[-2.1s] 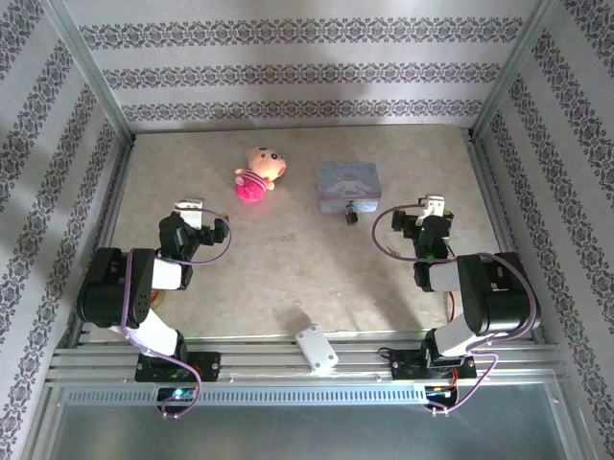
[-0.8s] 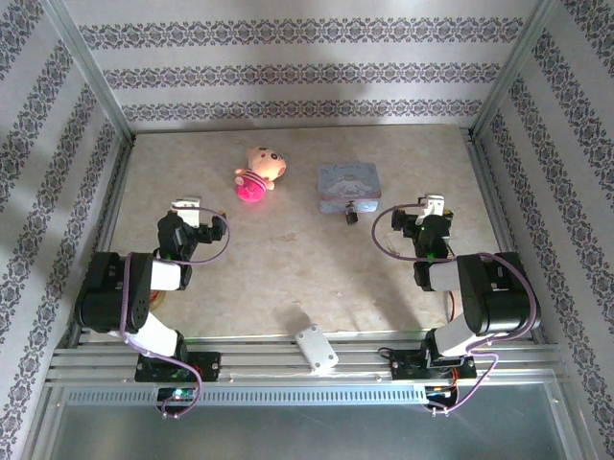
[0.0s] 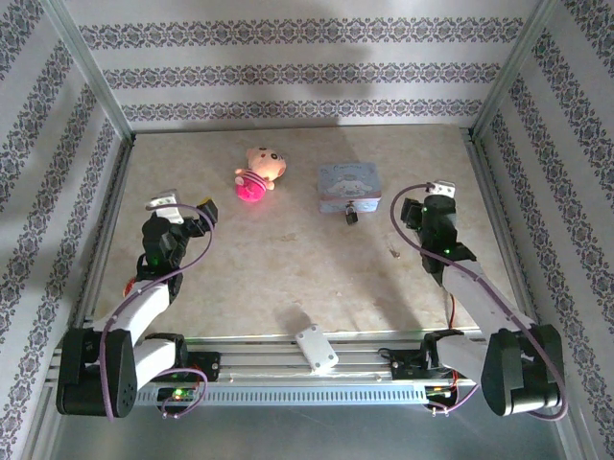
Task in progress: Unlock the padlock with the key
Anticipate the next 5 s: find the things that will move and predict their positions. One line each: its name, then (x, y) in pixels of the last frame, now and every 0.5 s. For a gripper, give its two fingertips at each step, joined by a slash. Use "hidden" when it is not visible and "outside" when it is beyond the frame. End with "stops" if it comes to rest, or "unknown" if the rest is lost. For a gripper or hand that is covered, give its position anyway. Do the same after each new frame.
small silver key: (393, 252) (393, 252) hidden hidden hidden hidden hidden hidden hidden (327, 207) (324, 208)
robot's left gripper: (176, 205)/(207, 200) (204, 213)/(234, 208) (213, 211)/(241, 203) (213, 209)/(241, 201) (213, 209)/(241, 201) (215, 204)/(243, 196) (234, 204)/(259, 199) (285, 209)/(305, 224) (319, 213)/(329, 228) (324, 207)/(331, 219) (325, 209)/(329, 215)
robot's right gripper: (414, 201)/(436, 206) (405, 241)/(420, 248) (397, 260)/(410, 266) (395, 257)/(406, 262) (396, 253)/(403, 256) (398, 248)/(398, 248) (382, 227)/(382, 227) (347, 207)/(347, 207) (333, 201)/(333, 201) (329, 202)/(329, 202) (326, 204)/(326, 204)

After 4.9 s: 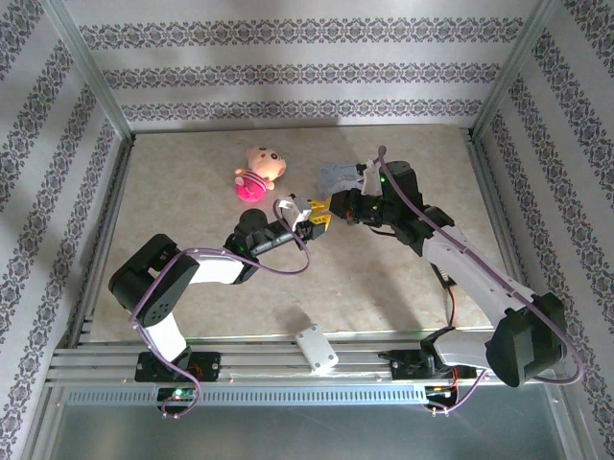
small silver key: (324, 208) (323, 209) (319, 214) (317, 220) (315, 226) (312, 232) (309, 235) (312, 217) (314, 201) (313, 189) (313, 184)
robot's left gripper: (324, 208)/(330, 216) (327, 211)/(327, 211) (317, 218)/(317, 218) (313, 243)/(313, 243) (313, 243)/(313, 243) (312, 244)/(312, 244) (309, 243)/(309, 245) (285, 213)/(292, 224) (288, 191)/(297, 196) (306, 187)/(309, 187) (307, 181)/(307, 181)
robot's right gripper: (326, 204)/(326, 204) (326, 203)/(326, 203) (328, 207)/(333, 207) (316, 224)/(319, 222) (311, 232)/(314, 229) (309, 237)/(313, 233) (309, 236)/(309, 236) (314, 219)/(314, 219) (321, 196)/(321, 196) (317, 185)/(317, 185) (317, 180)/(317, 180)

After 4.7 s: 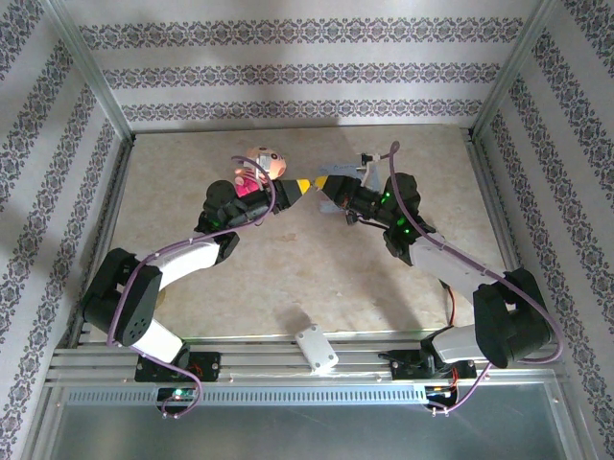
small silver key: (313, 184) (313, 185) (312, 187) (311, 202) (309, 216) (309, 216) (313, 215) (325, 214) (336, 212) (363, 214) hidden
robot's left gripper: (307, 183)/(308, 183) (307, 181)/(307, 181) (306, 184)/(306, 184) (307, 196)/(307, 196) (306, 213)/(306, 213) (306, 214)/(306, 214) (306, 214)/(306, 214) (305, 207)/(307, 211) (283, 178)/(306, 187) (306, 201)/(337, 207) (327, 212)/(356, 214)
robot's right gripper: (317, 182)/(317, 182) (317, 179)/(317, 179) (320, 182)/(322, 184) (332, 197)/(336, 196) (314, 215)/(316, 211) (310, 219)/(311, 215) (310, 220)/(310, 219) (311, 219)/(311, 219) (332, 213)/(332, 213) (382, 220)/(382, 220) (406, 238)/(406, 238)

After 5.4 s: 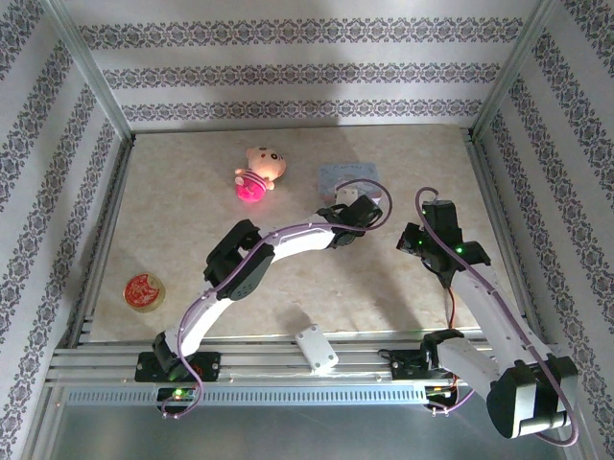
small silver key: hidden hidden hidden hidden hidden (377, 241) (376, 243) (376, 242) (376, 242) (375, 243) (366, 248)
blue tin box: (349, 187) (349, 186) (349, 185) (335, 192) (317, 198) (306, 200) stops
robot's left gripper: (332, 218)/(354, 219) (338, 214)/(358, 215) (344, 213)/(352, 214) (335, 215)/(344, 216) (298, 228)/(307, 227) (300, 233)/(317, 227) (298, 232)/(318, 229) (300, 224)/(318, 223) (298, 227)/(314, 227) stops
robot's right gripper: (409, 237)/(409, 237) (409, 235)/(409, 235) (407, 236)/(407, 236) (403, 235)/(403, 235) (388, 241)/(388, 241) (379, 250)/(379, 250) (379, 248)/(379, 248) (378, 247)/(378, 247) (378, 247)/(378, 247) (378, 246)/(378, 246) (370, 254)/(370, 254)

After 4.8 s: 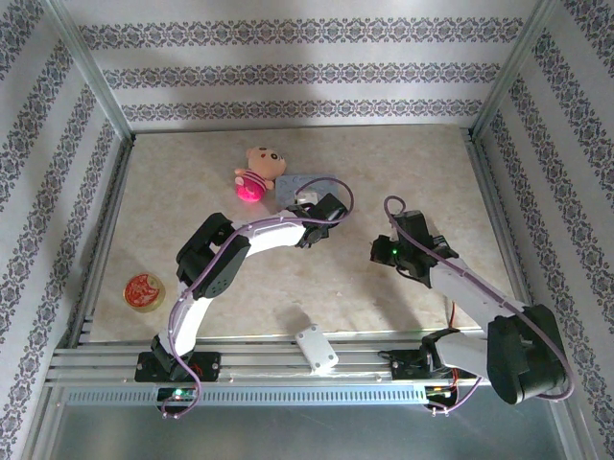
small silver key: (372, 244) (356, 251) (342, 252) (337, 251) (328, 246) (328, 243) stops
robot's left gripper: (302, 227)/(310, 226) (310, 227)/(318, 224) (314, 233)/(322, 230) (316, 234)/(324, 230) (317, 233)/(325, 229) (318, 233)/(325, 229) (318, 232)/(325, 228) (319, 232)/(326, 227) stops
robot's right gripper: (374, 249)/(374, 249) (355, 255)/(355, 255) (342, 253)/(342, 253) (339, 253)/(339, 253) (330, 247)/(330, 247) stops

